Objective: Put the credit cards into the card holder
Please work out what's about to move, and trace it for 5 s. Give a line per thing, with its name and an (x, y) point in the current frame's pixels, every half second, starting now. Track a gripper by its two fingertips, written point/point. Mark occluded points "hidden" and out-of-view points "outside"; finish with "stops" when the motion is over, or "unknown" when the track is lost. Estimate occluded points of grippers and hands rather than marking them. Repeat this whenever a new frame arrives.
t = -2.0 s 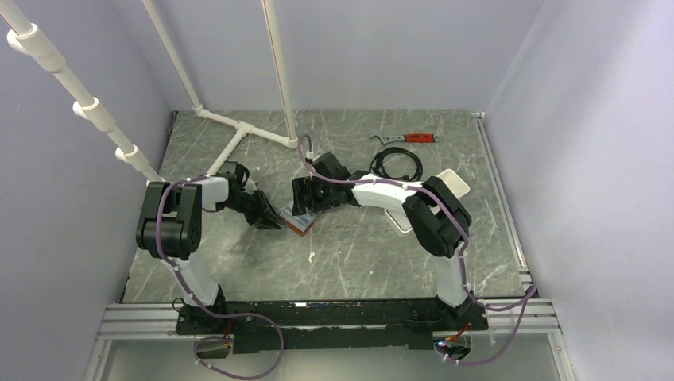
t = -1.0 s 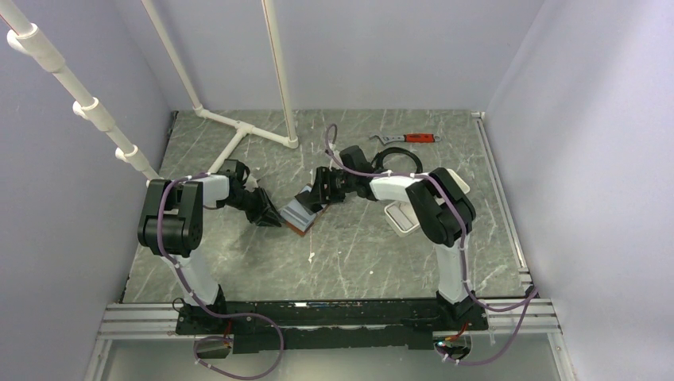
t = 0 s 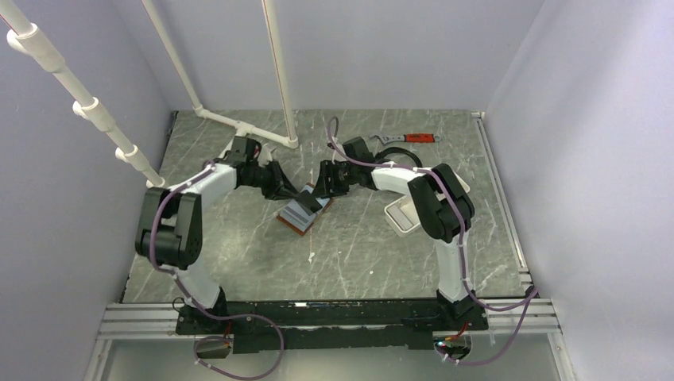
black credit card: (307, 202) (308, 202) (308, 203) (307, 204) (306, 205) (304, 207) (303, 208) (303, 208) (301, 211) (294, 216) (289, 217)
robot's left gripper: (300, 197)/(301, 196) (312, 203)/(312, 203) (309, 209)/(309, 209) (308, 211)/(309, 210) (307, 213)/(307, 213) (305, 215)/(305, 215) (298, 215)/(303, 211) (281, 227)/(285, 223) (281, 230)/(284, 228) (278, 224)/(281, 221) (254, 223)/(265, 212)
robot's right gripper: (312, 196)/(320, 196) (318, 197)/(325, 198) (316, 200)/(322, 201) (314, 201)/(320, 202) (314, 202)/(319, 203) (311, 204)/(314, 206) (310, 207)/(310, 207) (314, 208)/(314, 208) (313, 210)/(313, 210) (304, 214)/(304, 214) (297, 207)/(305, 208)

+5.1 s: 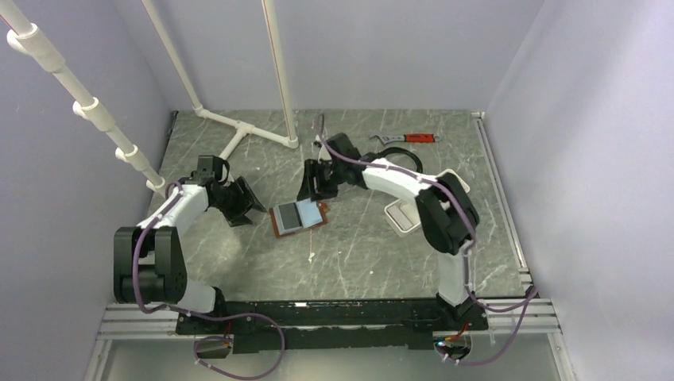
black credit card: hidden hidden hidden hidden hidden hidden (394, 202) (335, 176) (303, 174) (294, 176) (285, 196)
robot's left gripper: (252, 221)/(265, 210) (294, 217)/(309, 211) (362, 226)/(370, 223) (379, 228)/(386, 224) (381, 228)/(388, 224) (382, 229)/(389, 224) (367, 229)/(380, 222) (310, 181)/(314, 174) (290, 186)/(293, 177) (290, 179)/(290, 177) (282, 196)/(282, 196)
robot's right gripper: (299, 198)/(311, 199) (392, 195)/(417, 199) (385, 206)/(405, 211) (385, 209)/(401, 214) (391, 208)/(400, 211) (398, 209)/(400, 209) (411, 192)/(411, 192) (325, 169)/(325, 169) (307, 166)/(307, 166) (297, 166)/(297, 166) (297, 181)/(300, 182)

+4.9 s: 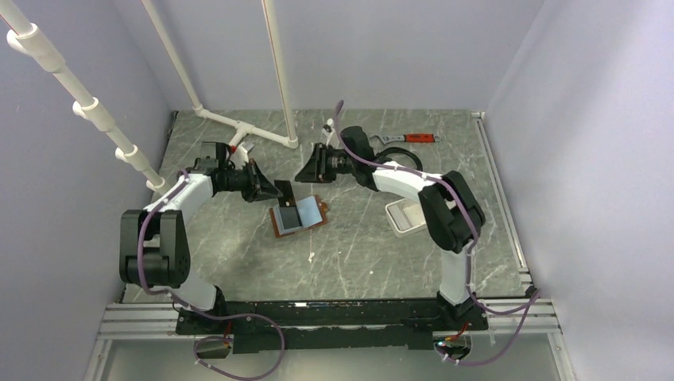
black credit card: (284, 194) (292, 216) (293, 216) (293, 217) (294, 219) (292, 217) (293, 215) (294, 214) (294, 214) (296, 214) (299, 214)
robot's left gripper: (282, 194)/(282, 194) (287, 215)/(287, 215) (290, 217)/(290, 217) (290, 217)/(290, 217) (291, 219)/(291, 219) (291, 217)/(291, 217) (293, 215)/(293, 215) (295, 214)/(295, 214) (296, 214)/(296, 214) (299, 214)/(299, 214) (299, 215)/(304, 209)
robot's right gripper: (296, 179)/(300, 180) (310, 208)/(311, 208) (311, 209)/(311, 209) (311, 209)/(311, 209) (311, 209)/(311, 209) (311, 209)/(311, 209) (311, 209)/(311, 209) (312, 208)/(312, 208) (317, 208)/(320, 208) stops

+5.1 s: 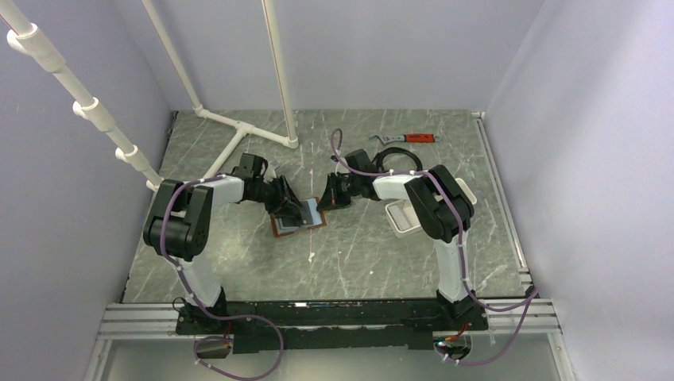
robot's left gripper: (297, 215)/(304, 209) (302, 216)/(313, 209) (300, 217)/(313, 210) (298, 219)/(312, 211) (299, 213)/(301, 212) (303, 218)/(303, 218) (303, 218)/(303, 218) (303, 218)/(303, 218) (303, 218)/(303, 218) (299, 215)/(303, 213) (268, 208)/(274, 203)
robot's right gripper: (317, 209)/(317, 209) (317, 210)/(317, 210) (318, 209)/(319, 210) (318, 209)/(320, 210) (322, 212)/(325, 213) (323, 215)/(325, 215) (320, 212)/(324, 213) (319, 216)/(322, 217) (316, 217)/(319, 217) (308, 211)/(312, 212) (291, 209)/(297, 210)

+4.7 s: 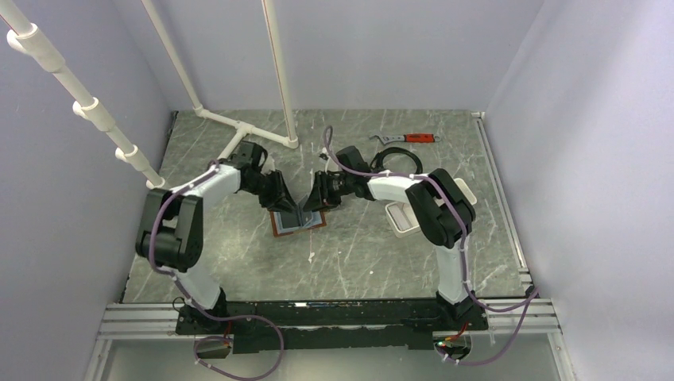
black credit card: (304, 211) (291, 216) stops
black credit card: hidden hidden hidden hidden hidden hidden hidden hidden (404, 214) (398, 195) (333, 200)
robot's left gripper: (292, 210)/(296, 208) (266, 209)/(272, 204) (281, 206)/(286, 201) (283, 213)/(289, 208) (275, 218)/(284, 213) (330, 208)/(336, 206) (379, 231)/(381, 230) (390, 232)/(391, 231) (389, 233)/(391, 231) (376, 230)/(384, 227) (272, 204)/(296, 195)
robot's right gripper: (303, 209)/(308, 210) (288, 212)/(295, 213) (300, 210)/(307, 211) (351, 192)/(369, 191) (391, 214)/(414, 222) (386, 212)/(405, 217) (386, 212)/(405, 218) (391, 213)/(403, 217) (400, 213)/(403, 213) (410, 195)/(410, 195) (329, 187)/(329, 187)

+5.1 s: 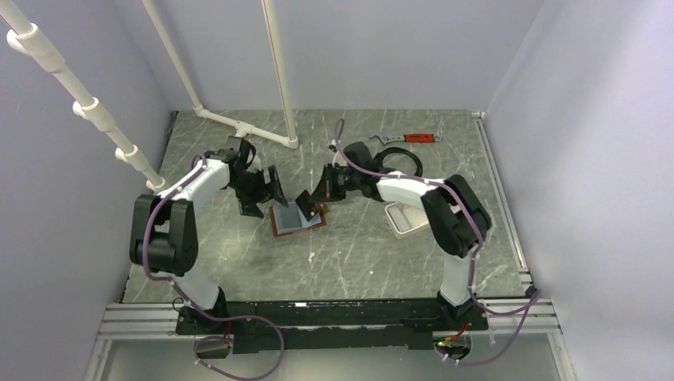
robot's left gripper: (265, 216)/(287, 205) (269, 224)/(281, 218) stops
robot's right gripper: (310, 199)/(310, 199) (308, 203)/(308, 203) (311, 209)/(312, 209) (311, 209)/(311, 209) (310, 208)/(310, 208) (309, 211)/(310, 212) (312, 211)/(312, 212) (308, 211)/(308, 211) (303, 206)/(303, 206) (302, 207)/(302, 207) (297, 210)/(298, 211)

